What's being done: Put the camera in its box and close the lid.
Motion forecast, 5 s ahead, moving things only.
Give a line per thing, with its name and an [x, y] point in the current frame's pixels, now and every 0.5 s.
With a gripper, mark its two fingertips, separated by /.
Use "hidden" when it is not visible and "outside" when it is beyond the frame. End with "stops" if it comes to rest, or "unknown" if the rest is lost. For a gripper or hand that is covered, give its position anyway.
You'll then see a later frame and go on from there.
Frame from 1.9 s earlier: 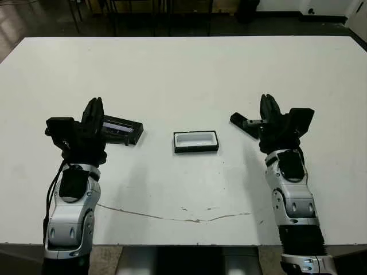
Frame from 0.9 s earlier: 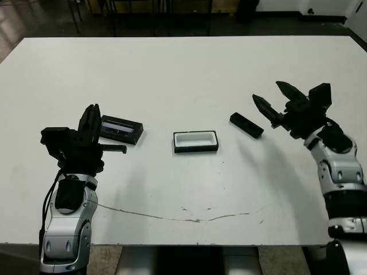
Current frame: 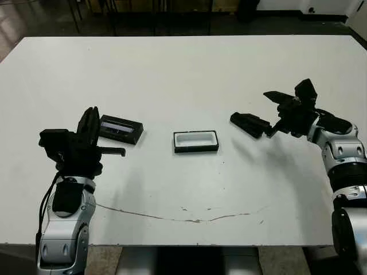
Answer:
small black camera: [247, 125] [247, 125] [247, 125] [247, 125] [247, 125] [236, 118] [225, 111] [213, 103] [194, 124] [196, 129] [201, 133]
left gripper: [91, 107]/[96, 107] [91, 108]/[96, 107] [91, 108]/[96, 108] [90, 108]/[95, 107] [90, 108]/[95, 108] [92, 109]/[97, 108] [95, 110]/[100, 109] [97, 111]/[102, 110] [97, 115]/[103, 114] stops
right gripper: [239, 115]/[263, 93] [236, 125]/[258, 103] [234, 133]/[256, 113] [236, 128]/[257, 113] [240, 128]/[247, 118] [230, 122]/[234, 111] [219, 116]/[222, 103] [208, 110]/[209, 96] [192, 132]/[189, 119] [195, 136]/[192, 122] [200, 140]/[197, 126]

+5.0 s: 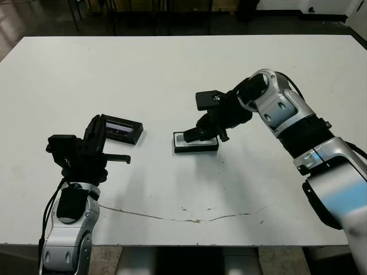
small black camera: [201, 133] [199, 135] [196, 137] stops
left gripper: [97, 115]/[103, 115] [97, 116]/[103, 116] [97, 117]/[103, 117] [97, 118]/[103, 118] [98, 118]/[103, 118] [99, 118]/[104, 118] [99, 118]/[104, 118] [95, 111]/[100, 111] [90, 66]/[96, 68] [113, 59]/[118, 61] [114, 90]/[117, 93]
right gripper: [200, 140]/[197, 126] [198, 141]/[194, 128] [195, 143]/[192, 129] [193, 145]/[190, 131] [198, 151]/[189, 126] [203, 150]/[191, 117] [209, 110]/[222, 76] [248, 99]/[266, 89] [264, 96]/[272, 94] [269, 95]/[275, 94] [272, 102]/[278, 101]

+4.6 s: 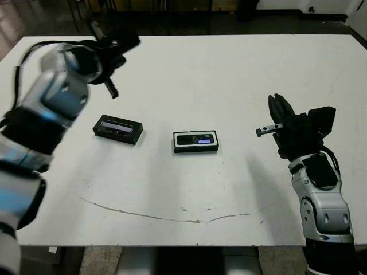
black box lid with purple stripe: [118, 129] [118, 129] [118, 129] [117, 130] [116, 132] [112, 137] [104, 145] [101, 146] [98, 147] stops
left gripper: [119, 60]/[124, 61] [112, 97]/[116, 101] [113, 109]/[116, 112] [119, 122]/[122, 125] [125, 131]/[127, 135] [126, 137]/[126, 140] [126, 144]/[124, 148] [122, 149]/[119, 152] [121, 154]/[118, 158] [135, 166]/[132, 169] [154, 143]/[155, 148]
right gripper: [270, 95]/[276, 94] [273, 104]/[279, 103] [272, 108]/[277, 106] [271, 110]/[276, 108] [270, 110]/[275, 109] [268, 110]/[274, 109] [266, 111]/[272, 110] [266, 111]/[271, 110] stops

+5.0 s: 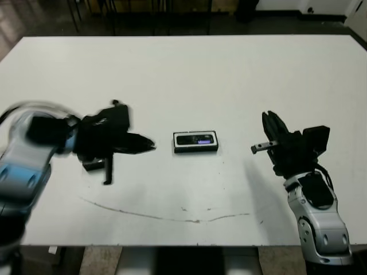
black box lid with purple stripe: [98, 147] [98, 147] [98, 147] [98, 147] [98, 147] [98, 147] [98, 147] [98, 147] [95, 148] [94, 145] [98, 118]
left gripper: [154, 143]/[155, 148] [101, 129]/[107, 129] [82, 140]/[114, 135] [68, 143]/[113, 135] [65, 137]/[106, 129] [67, 137]/[111, 130] [70, 143]/[115, 137] [72, 150]/[118, 145] [75, 152]/[112, 149] [77, 151]/[107, 150] [77, 125]/[109, 130]
right gripper: [263, 112]/[269, 111] [261, 114]/[267, 113] [260, 117]/[265, 116] [259, 119]/[264, 118] [259, 120]/[264, 119] [259, 121]/[264, 119] stops

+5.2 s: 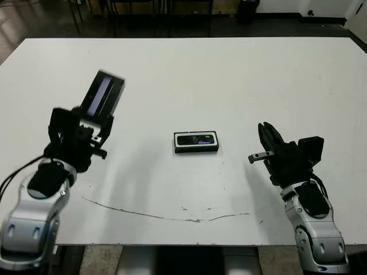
black box lid with purple stripe: [100, 102] [132, 111] [164, 120] [178, 130] [187, 134] [189, 137] [193, 138] [199, 139] stops
left gripper: [77, 107]/[111, 116] [111, 108]/[134, 125] [146, 109]/[157, 133] [159, 118]/[170, 141] [167, 123]/[178, 145] [169, 127]/[177, 150] [173, 129]/[179, 153] [179, 128]/[185, 153] [180, 128]/[185, 153] [177, 127]/[180, 154] [169, 125]/[170, 158]
right gripper: [260, 123]/[265, 122] [266, 121]/[272, 120] [273, 119]/[279, 117] [272, 119]/[278, 118] [271, 120]/[277, 119] [272, 120]/[277, 119] [272, 120]/[278, 119] [272, 120]/[278, 119] [272, 121]/[277, 119] stops

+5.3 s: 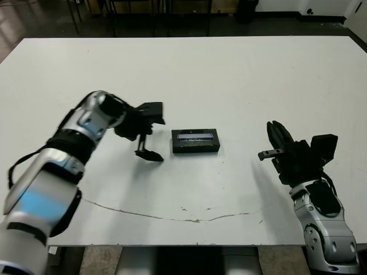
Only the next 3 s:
left gripper: [165, 123]/[163, 160] [150, 106]/[157, 127] [136, 89]/[150, 95] [164, 107]/[172, 109] [182, 124]/[187, 126] [188, 132]/[192, 135] [150, 115]/[156, 117]

